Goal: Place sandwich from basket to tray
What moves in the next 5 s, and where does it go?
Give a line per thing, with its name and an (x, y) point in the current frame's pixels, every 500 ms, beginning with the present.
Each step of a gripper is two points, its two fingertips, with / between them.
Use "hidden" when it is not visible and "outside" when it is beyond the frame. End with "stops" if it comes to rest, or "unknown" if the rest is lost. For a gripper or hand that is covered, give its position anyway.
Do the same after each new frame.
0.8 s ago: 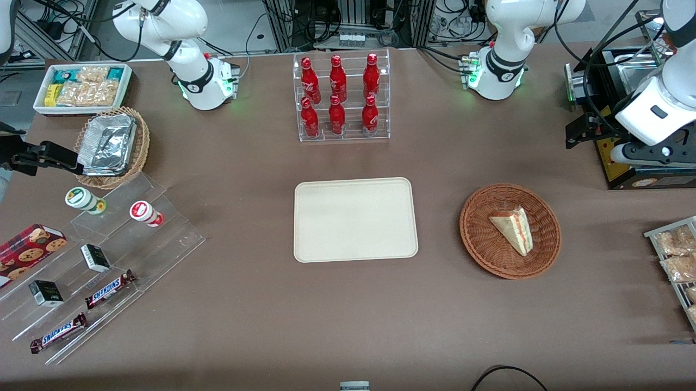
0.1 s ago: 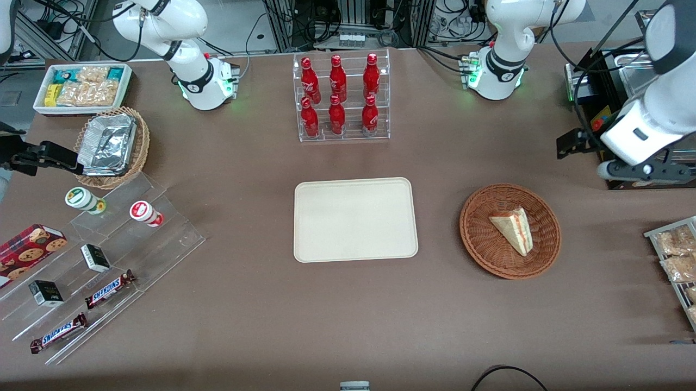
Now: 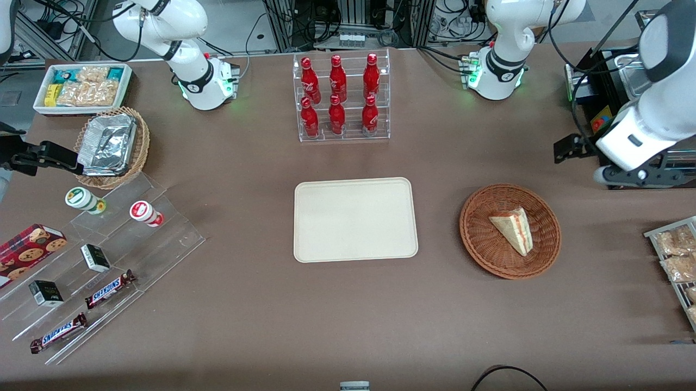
triangular sandwich: (513, 229) (513, 229) (513, 229) (513, 229) (513, 229) (513, 229) (513, 229) (512, 228) (510, 227) (508, 226) (466, 227)
gripper: (557, 159)/(599, 162) (537, 186)/(574, 188) (524, 199)/(557, 199) (518, 210)/(548, 201) (517, 219)/(538, 199) (508, 221)/(529, 202) (505, 224)/(525, 205) (503, 225)/(521, 207) (507, 222)/(514, 215) (514, 216)/(518, 213) (465, 210)/(469, 208)

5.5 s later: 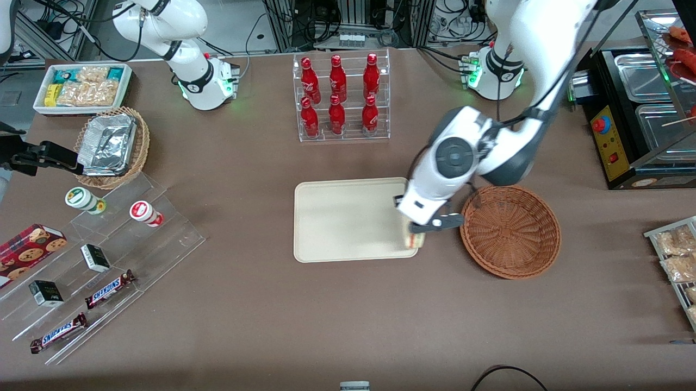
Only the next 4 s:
triangular sandwich: (414, 228) (374, 226) (358, 225) stops
gripper: (410, 207)/(415, 206) (363, 205)/(368, 204) (355, 207)/(359, 206) (356, 208)/(360, 207) (348, 212)/(366, 205) (346, 213)/(375, 203) (372, 211)/(406, 202) (441, 206)/(478, 197) (490, 203)/(528, 195)

